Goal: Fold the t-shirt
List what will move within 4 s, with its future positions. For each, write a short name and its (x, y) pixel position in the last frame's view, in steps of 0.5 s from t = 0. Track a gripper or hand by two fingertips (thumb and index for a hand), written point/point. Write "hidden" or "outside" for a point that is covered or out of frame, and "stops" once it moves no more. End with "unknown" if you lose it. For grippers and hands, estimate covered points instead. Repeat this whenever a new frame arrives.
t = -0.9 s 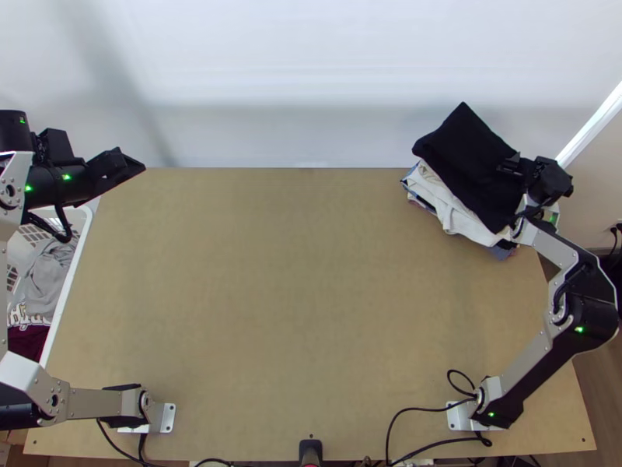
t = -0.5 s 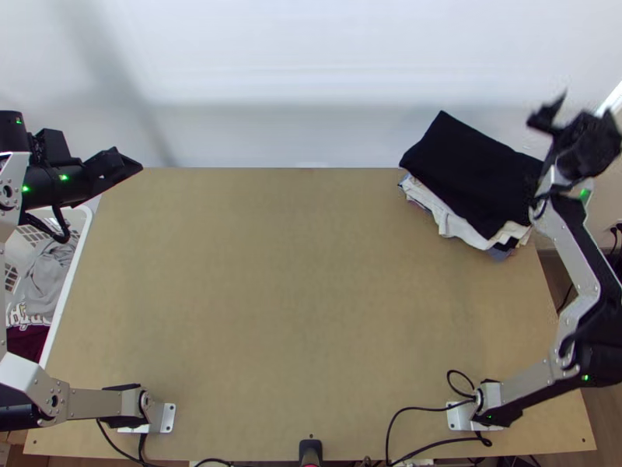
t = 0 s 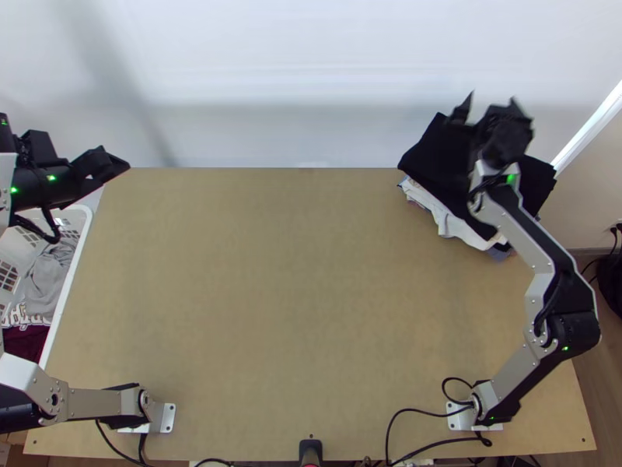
black folded t-shirt: (477, 173) (477, 174) (486, 169) stops
human hand: outside (448, 458)/(456, 448) (461, 449)/(470, 441) (468, 450)/(477, 444) outside outside outside outside outside
robot's left gripper: (118, 172)/(118, 172) (109, 172)/(109, 172) (105, 172)/(105, 172) (105, 173)/(105, 173) (97, 167)/(97, 167) outside outside (73, 291)/(73, 291) (115, 286)/(115, 286)
robot's right gripper: (490, 93)/(490, 93) (484, 122)/(484, 122) (504, 121)/(504, 121) (517, 122)/(517, 122) (570, 86)/(570, 86) outside (522, 226)/(522, 226) (476, 270)/(476, 270) (468, 279)/(468, 279)

